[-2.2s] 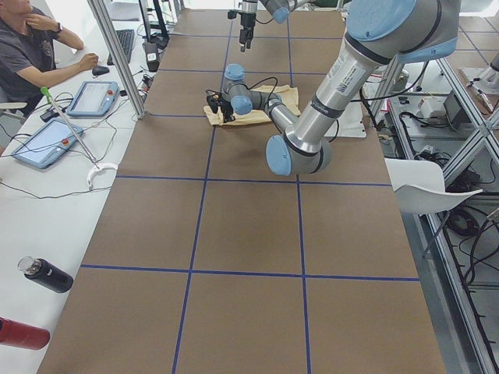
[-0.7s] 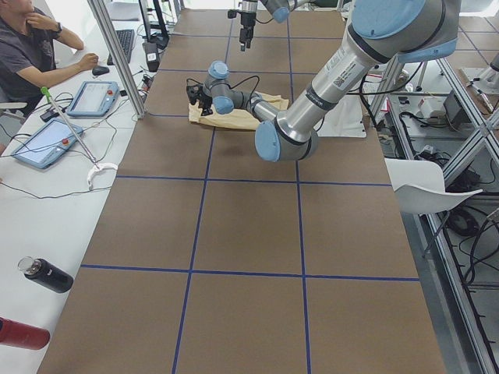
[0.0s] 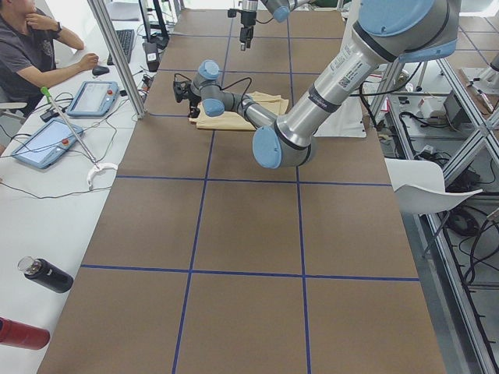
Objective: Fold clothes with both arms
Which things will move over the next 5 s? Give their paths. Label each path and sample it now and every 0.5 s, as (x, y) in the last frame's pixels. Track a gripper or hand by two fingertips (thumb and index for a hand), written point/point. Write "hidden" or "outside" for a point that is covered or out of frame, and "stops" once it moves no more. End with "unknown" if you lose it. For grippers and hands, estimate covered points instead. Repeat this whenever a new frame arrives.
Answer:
robot's left gripper: (190, 116)/(186, 100) (191, 125)/(187, 108) (202, 129)/(197, 112) (208, 127)/(203, 110) (209, 128)/(205, 110) (212, 129)/(207, 112) stops
robot's right gripper: (243, 51)/(248, 49) (238, 58)/(243, 55) (248, 75)/(250, 69) (263, 90)/(261, 81) (270, 100)/(266, 89) (272, 101)/(268, 90) (272, 103)/(269, 91) (273, 103)/(270, 91) (273, 102)/(270, 90) (271, 100)/(268, 88) (271, 96)/(268, 84)

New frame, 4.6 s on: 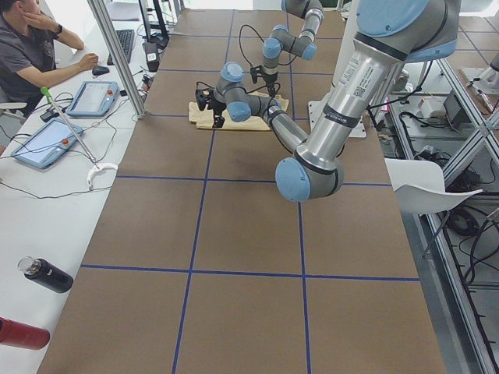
hand on the left: (24, 19)/(25, 13) (25, 19)/(24, 12) (25, 19)/(25, 12) (26, 19)/(26, 13) (26, 18)/(26, 13) (26, 18)/(26, 12) (26, 18)/(26, 12) (25, 18)/(25, 13) (26, 20)/(27, 15) (32, 36)/(34, 33) (42, 69)/(45, 71)
robot's left gripper: (214, 127)/(209, 110) (214, 127)/(209, 110) (214, 127)/(210, 110) (214, 127)/(210, 110) (214, 124)/(210, 106) (214, 115)/(211, 97) (215, 111)/(212, 93) stops
robot's right gripper: (271, 99)/(268, 87) (271, 95)/(268, 83) (269, 91)/(266, 79) (256, 88)/(253, 76) (238, 96)/(235, 85) (235, 101)/(231, 90) (235, 100)/(231, 89) (235, 99)/(232, 88) (234, 98)/(231, 87) (230, 92)/(226, 80) (225, 84)/(222, 74)

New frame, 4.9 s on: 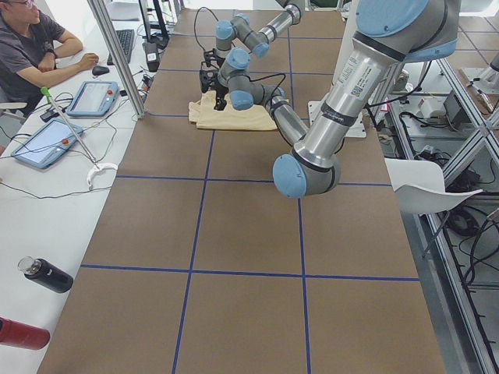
hand on the left: (41, 69)/(44, 71) (46, 69)/(47, 71) (51, 69)/(49, 71) stops
robot's left gripper: (216, 108)/(213, 90) (232, 108)/(229, 90) (259, 113)/(254, 96) (271, 118)/(264, 103) (278, 127)/(270, 113) (282, 130)/(275, 117) (281, 130)/(277, 121) (280, 127)/(278, 123) (279, 128)/(277, 124) (278, 126)/(277, 126) (278, 123)/(278, 122)
robot's right gripper: (226, 86)/(223, 75) (225, 75)/(223, 66) (233, 68)/(231, 60) (242, 67)/(242, 59) (245, 68)/(245, 61) (245, 68)/(245, 61) (246, 68)/(245, 61) (245, 68)/(245, 61) (245, 69)/(245, 61) (245, 69)/(245, 61) (251, 76)/(252, 68)

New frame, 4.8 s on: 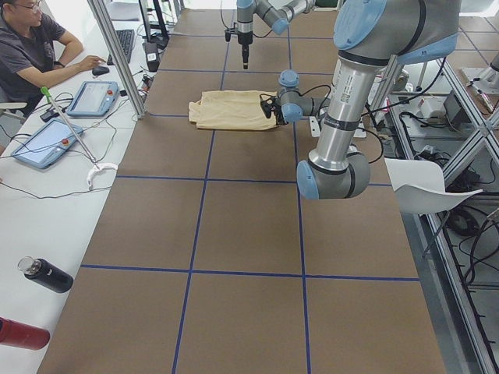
robot's right gripper: (246, 69)/(246, 62) (259, 84)/(261, 75) (269, 92)/(275, 84) (276, 98)/(282, 89) (276, 103)/(282, 94) stops

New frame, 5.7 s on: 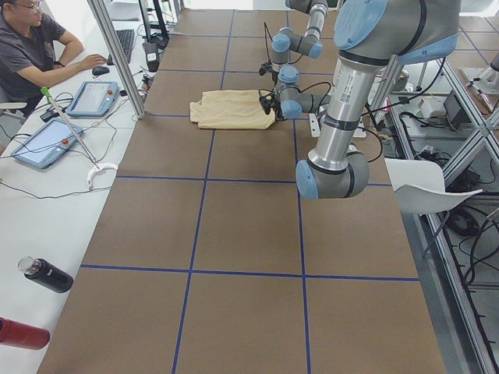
robot's left gripper: (277, 120)/(276, 119) (276, 120)/(276, 119) (279, 112)/(279, 112) (290, 109)/(290, 109) (296, 107)/(296, 107) (280, 102)/(280, 102) (248, 104)/(248, 104) (228, 111)/(228, 111) (223, 113)/(223, 112) stops
robot's right gripper: (277, 102)/(279, 99) (277, 98)/(277, 98) (278, 96)/(278, 96) (286, 96)/(286, 96) (290, 92)/(290, 92) (273, 87)/(273, 86) (247, 84)/(247, 83) (227, 89)/(228, 88) (220, 90)/(220, 89) (216, 92)/(217, 92) (214, 95)/(215, 95)

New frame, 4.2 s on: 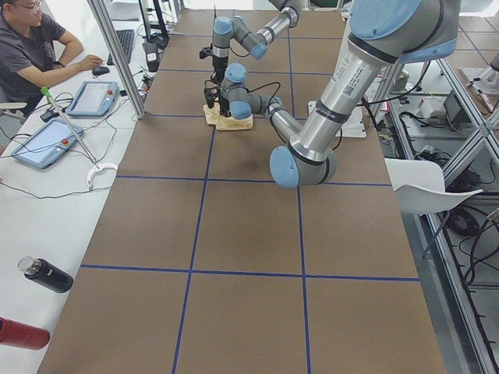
robot's left gripper: (222, 114)/(222, 113) (221, 113)/(221, 113) (222, 115)/(221, 111) (221, 124)/(216, 108) (220, 132)/(216, 115) (218, 142)/(215, 126) stops
robot's right gripper: (218, 90)/(219, 90) (215, 94)/(215, 93) (213, 96)/(215, 94) (206, 90)/(213, 84) (214, 98)/(218, 90) (229, 113)/(227, 102) (231, 117)/(228, 106) (229, 118)/(226, 106) (229, 118)/(229, 106) (228, 116)/(228, 105) (225, 116)/(226, 104)

